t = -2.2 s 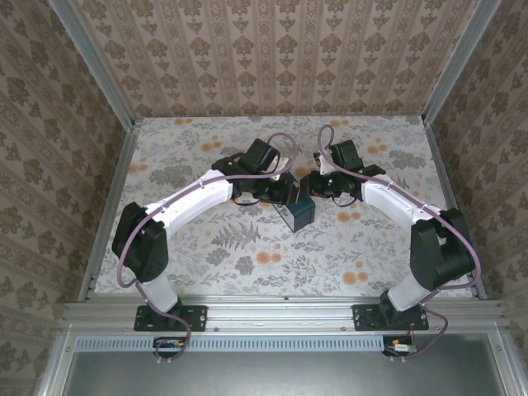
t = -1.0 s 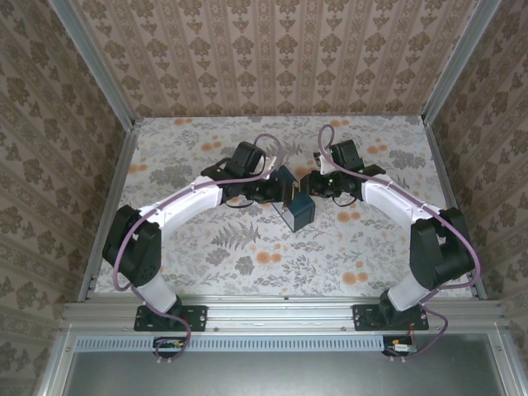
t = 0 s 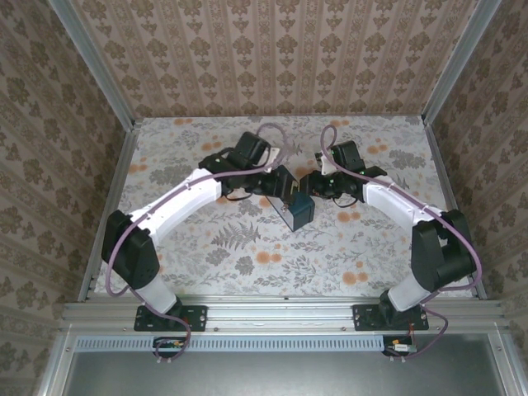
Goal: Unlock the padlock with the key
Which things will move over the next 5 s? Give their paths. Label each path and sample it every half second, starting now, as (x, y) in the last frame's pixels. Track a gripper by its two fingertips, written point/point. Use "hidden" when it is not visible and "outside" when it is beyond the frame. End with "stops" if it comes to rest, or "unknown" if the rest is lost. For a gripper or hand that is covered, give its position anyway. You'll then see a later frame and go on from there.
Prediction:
teal tin box with Starry Night lid: (291, 200) (290, 200) (290, 200) (292, 206) (294, 212) (294, 214) (293, 214) (293, 214) (296, 217) (296, 217) (301, 214)
small padlock: (290, 196) (289, 196) (288, 197) (292, 203) (296, 211) (297, 213) (298, 214) (298, 214) (300, 218) (300, 217) (306, 214)
small key on ring: (285, 207) (285, 208) (286, 209) (291, 215) (296, 222) (298, 223) (299, 224) (299, 224) (301, 228) (301, 227) (308, 224)
robot's left gripper: (276, 188)/(289, 189) (257, 167)/(270, 168) (263, 170)/(274, 171) (269, 189)/(279, 189) (263, 184)/(274, 184) (247, 179)/(259, 177) (245, 174)/(257, 171) (249, 158)/(261, 156) (241, 155)/(253, 152) stops
robot's right gripper: (299, 188)/(306, 190) (292, 193)/(303, 193) (288, 195)/(308, 195) (288, 199)/(307, 199) (295, 210)/(314, 208) (294, 209)/(309, 207) (296, 209)/(308, 208) (295, 210)/(309, 209) (297, 216)/(313, 214) (297, 216)/(314, 214) (302, 214)/(312, 213)

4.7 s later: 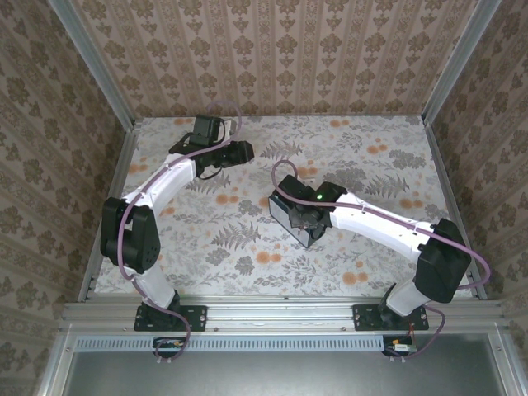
teal tin box with Starry Night lid: (296, 217) (304, 212) (306, 214) (308, 215) (308, 215) (308, 215) (310, 213) (309, 207) stops
small padlock: (300, 218) (310, 211) (314, 210) (318, 208) (318, 209) (318, 209) (319, 206) (321, 198) stops
small key on ring: (301, 228) (313, 222) (319, 221) (325, 220) (325, 222) (324, 223) (328, 221) (332, 210) stops
robot's left gripper: (240, 157)/(252, 154) (261, 150)/(272, 150) (294, 159)/(304, 163) (286, 183)/(296, 187) (283, 183)/(293, 186) (284, 182)/(293, 185) (283, 185)/(293, 187) (286, 193)/(294, 193) (291, 195)/(299, 195) stops
robot's right gripper: (299, 217)/(312, 215) (311, 211)/(320, 210) (315, 211)/(323, 209) (319, 206)/(328, 204) (318, 211)/(333, 208) (316, 216)/(331, 212) (321, 214)/(330, 211) (326, 198)/(333, 196) (327, 198)/(340, 194) (325, 202)/(338, 195) (328, 204)/(336, 199)

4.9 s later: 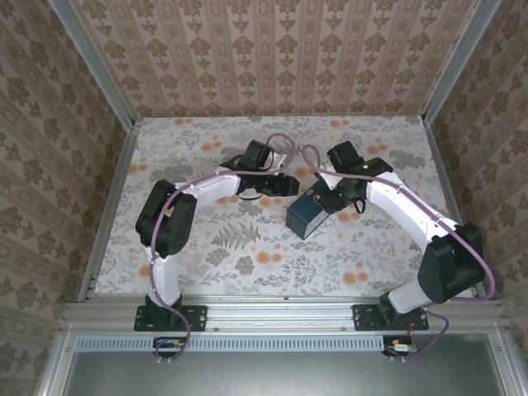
teal tin box with Starry Night lid: (312, 208) (314, 204) (316, 200) (317, 197) stops
small padlock: (322, 198) (323, 195) (325, 191) (326, 187) (326, 183) (326, 179) (328, 175) (343, 174) (352, 188) (358, 206) hidden
small key on ring: (332, 208) (333, 207) (334, 205) (334, 202) (334, 196) (333, 191) (332, 186) (344, 186) (349, 198) (352, 214) (353, 220)
robot's left gripper: (291, 192)/(300, 191) (292, 194)/(300, 193) (291, 196)/(299, 195) (298, 201)/(306, 200) (298, 202)/(306, 200) (297, 201)/(305, 199) (297, 200)/(304, 199) (294, 199)/(302, 197) (287, 191)/(295, 189) (289, 188)/(298, 186) (256, 174)/(265, 171)
robot's right gripper: (327, 205)/(337, 198) (330, 204)/(337, 200) (333, 202)/(341, 200) (332, 188)/(337, 189) (331, 185)/(339, 186) (326, 181)/(338, 183) (327, 176)/(333, 177) (338, 175)/(339, 176) (365, 201)/(366, 201) (344, 184)/(361, 193) (315, 193)/(343, 199)

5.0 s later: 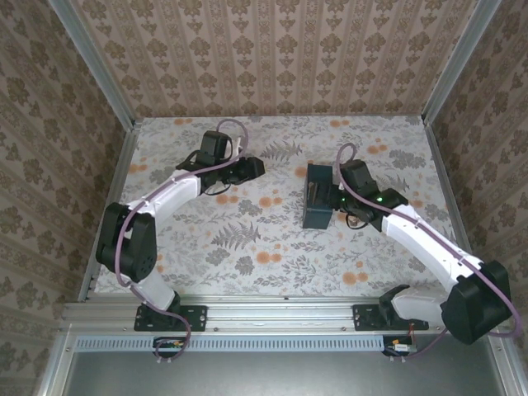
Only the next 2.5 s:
teal tin box with Starry Night lid: (318, 196) (317, 196) (289, 188) (269, 191) stops
robot's left gripper: (256, 174)/(265, 171) (256, 181)/(264, 178) (246, 177)/(254, 173) (220, 168)/(229, 164) (163, 188)/(192, 186) (159, 194)/(187, 193)
robot's right gripper: (315, 194)/(343, 199) (307, 202)/(329, 204) (288, 194)/(303, 200) (274, 198)/(288, 206) (321, 176)/(347, 175) (346, 177)/(375, 172)

